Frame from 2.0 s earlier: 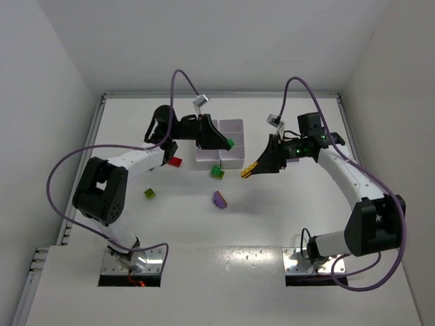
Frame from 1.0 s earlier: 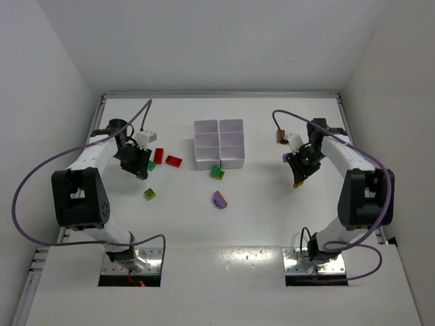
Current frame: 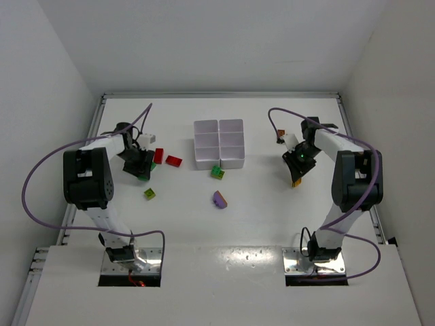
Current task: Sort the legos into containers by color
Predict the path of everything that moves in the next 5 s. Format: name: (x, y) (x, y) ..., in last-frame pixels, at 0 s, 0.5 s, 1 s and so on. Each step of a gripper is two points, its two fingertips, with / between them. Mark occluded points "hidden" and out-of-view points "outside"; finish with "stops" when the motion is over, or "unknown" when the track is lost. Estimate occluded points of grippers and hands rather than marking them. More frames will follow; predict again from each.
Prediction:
larger lime brick: (217, 174) (217, 174) (217, 174) (217, 174) (217, 174) (216, 174) hidden hidden (203, 185) hidden hidden
robot's left gripper: (139, 176)/(149, 178) (141, 173)/(151, 176) (136, 147)/(155, 156) (135, 149)/(154, 152) (134, 148)/(153, 152) (134, 148)/(153, 152) (133, 149)/(153, 154) stops
robot's right gripper: (294, 181)/(299, 177) (292, 179)/(300, 172) (251, 167)/(254, 155) (225, 184)/(228, 174) (219, 181)/(223, 172) (216, 179)/(221, 169) (212, 177)/(217, 168) (203, 191)/(206, 181) (204, 190)/(208, 178) (199, 189)/(202, 173) (197, 191)/(199, 175)

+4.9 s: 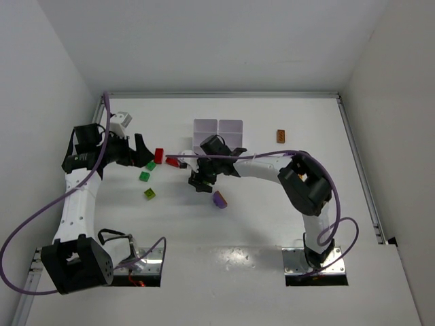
green square brick: hidden hidden hidden (169, 139) (170, 141) (170, 144) (169, 147) (169, 150) (169, 152) (174, 145) (182, 133)
larger lime brick: hidden (202, 186) (187, 168) (171, 149) (169, 147) (169, 150) (168, 153) (170, 156) (170, 159) (171, 160) (171, 163)
robot's left gripper: (135, 152)/(154, 156) (136, 153)/(155, 157) (145, 158)/(161, 166) (161, 158)/(168, 166) (163, 151)/(166, 159) (163, 148)/(166, 156) (164, 149)/(167, 157) (171, 151)/(173, 161) (172, 153)/(174, 160) (173, 155)/(174, 159) (174, 167)/(175, 171)
robot's right gripper: (197, 190)/(199, 174) (199, 186)/(200, 180) (185, 153)/(187, 149) (170, 136)/(170, 135) (171, 141)/(171, 140) (168, 147)/(168, 145) (169, 147)/(168, 146) (170, 149)/(169, 148) (169, 152)/(168, 151) (170, 152)/(169, 151) (181, 130)/(182, 129)

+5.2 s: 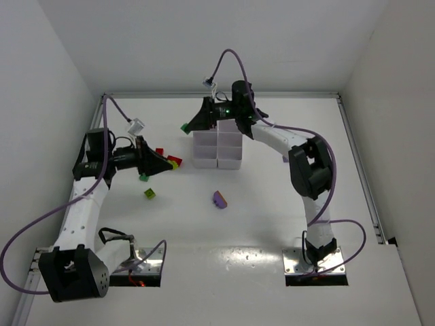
green square brick: (186, 128) hidden hidden hidden hidden hidden (159, 177) hidden hidden (158, 177) (158, 177)
larger lime brick: (171, 164) hidden hidden hidden hidden hidden (148, 205) (150, 208) hidden (150, 207) (150, 207)
robot's left gripper: (171, 162)/(173, 165) (144, 165)/(150, 168) (134, 191)/(140, 195) (136, 200)/(140, 207) (136, 198)/(140, 205) (143, 201)/(145, 208) (150, 201)/(152, 209) (153, 204)/(155, 210) (155, 194)/(160, 208) (152, 164)/(163, 179) (140, 153)/(156, 167)
robot's right gripper: (184, 129)/(185, 128) (171, 170)/(174, 167) (163, 176)/(166, 172) (158, 174)/(161, 170) (156, 178)/(159, 174) (154, 178)/(162, 168) (183, 137)/(193, 127) (228, 163)/(238, 155) (229, 182)/(237, 171) (217, 201)/(227, 189) (221, 207)/(233, 198)

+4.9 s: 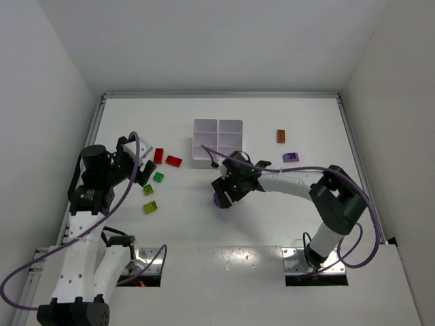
purple rounded brick: (219, 200) hidden (218, 200) (216, 180) (199, 155) (187, 153) (187, 152) (186, 153) (185, 156) (186, 161) (192, 168)
brown flat plate: hidden hidden hidden hidden hidden (192, 151) (191, 150) (189, 150) (187, 153) (187, 158) (193, 164)
robot's left gripper: (140, 151)/(156, 166) (138, 158)/(154, 172) (138, 159)/(155, 174) (155, 153)/(169, 163) (175, 155)/(185, 160) (180, 155)/(188, 160) (183, 157)/(190, 161) (183, 156)/(190, 160) (186, 155)/(189, 158) (185, 162)/(188, 165) (189, 167)/(190, 171)
robot's right gripper: (221, 206)/(233, 197) (218, 208)/(229, 200) (219, 206)/(223, 202) (218, 184)/(222, 179) (198, 163)/(202, 158) (189, 164)/(193, 158) (188, 164)/(192, 157) (187, 165)/(191, 158) (186, 166)/(189, 159) (192, 171)/(198, 155) (211, 172)/(209, 161)

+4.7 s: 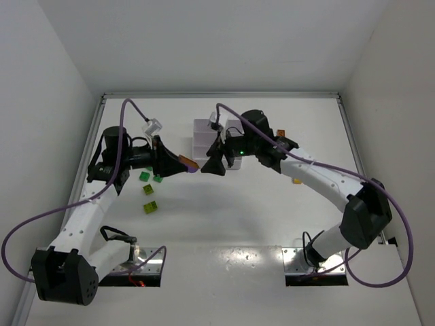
purple rounded brick: (188, 166) (193, 169) (198, 171) (198, 171) (197, 173) (196, 175) (189, 168) (198, 155) (219, 147) (250, 151) (268, 159)
brown flat plate: (189, 162) (194, 165) (199, 167) (200, 166) (204, 161) (208, 156) (244, 140) (271, 135) (283, 134) (289, 129) (298, 124)
robot's left gripper: (186, 163)/(188, 168) (191, 169)/(192, 173) (198, 168)/(197, 172) (198, 167)/(198, 171) (198, 166)/(198, 170) (196, 172)/(196, 176) (184, 163)/(187, 168) (198, 150)/(202, 155) (219, 141)/(224, 146) (248, 144)/(252, 149) (269, 160)/(274, 165)
robot's right gripper: (201, 169)/(206, 154) (209, 172)/(206, 164) (202, 167)/(199, 160) (199, 166)/(198, 160) (198, 167)/(197, 165) (207, 155)/(207, 153) (235, 147)/(238, 145) (276, 135)/(282, 135) (282, 133)/(287, 133) (284, 132)/(289, 132) (306, 112)/(312, 113)

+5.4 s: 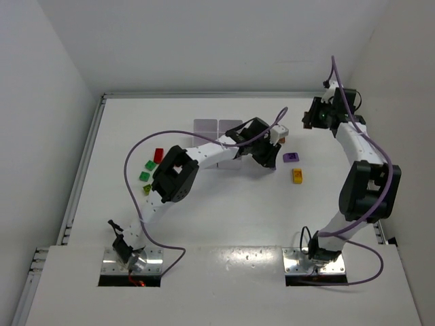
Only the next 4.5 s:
purple rounded brick: (272, 165) (264, 154) (235, 137) (214, 133) (212, 132) (215, 133) (217, 135) hidden (231, 141) hidden
brown flat plate: (307, 120) (292, 114) (258, 110) (235, 118) (230, 122) (229, 123) hidden hidden hidden hidden
robot's left gripper: (271, 161)/(275, 166) (269, 153)/(274, 157) (226, 129)/(233, 133) (208, 129)/(215, 131) (208, 128)/(214, 130) (210, 132)/(216, 134) (226, 135)/(232, 137) (228, 136)/(235, 138) (227, 132)/(241, 136) (234, 115)/(248, 121)
robot's right gripper: (305, 120)/(311, 121) (295, 118)/(301, 119) (252, 108)/(256, 106) (230, 120)/(235, 117) (228, 123)/(232, 120) (225, 125)/(234, 117) (242, 108)/(253, 102) (266, 109)/(279, 107) (269, 118)/(281, 118) (274, 130)/(285, 130)

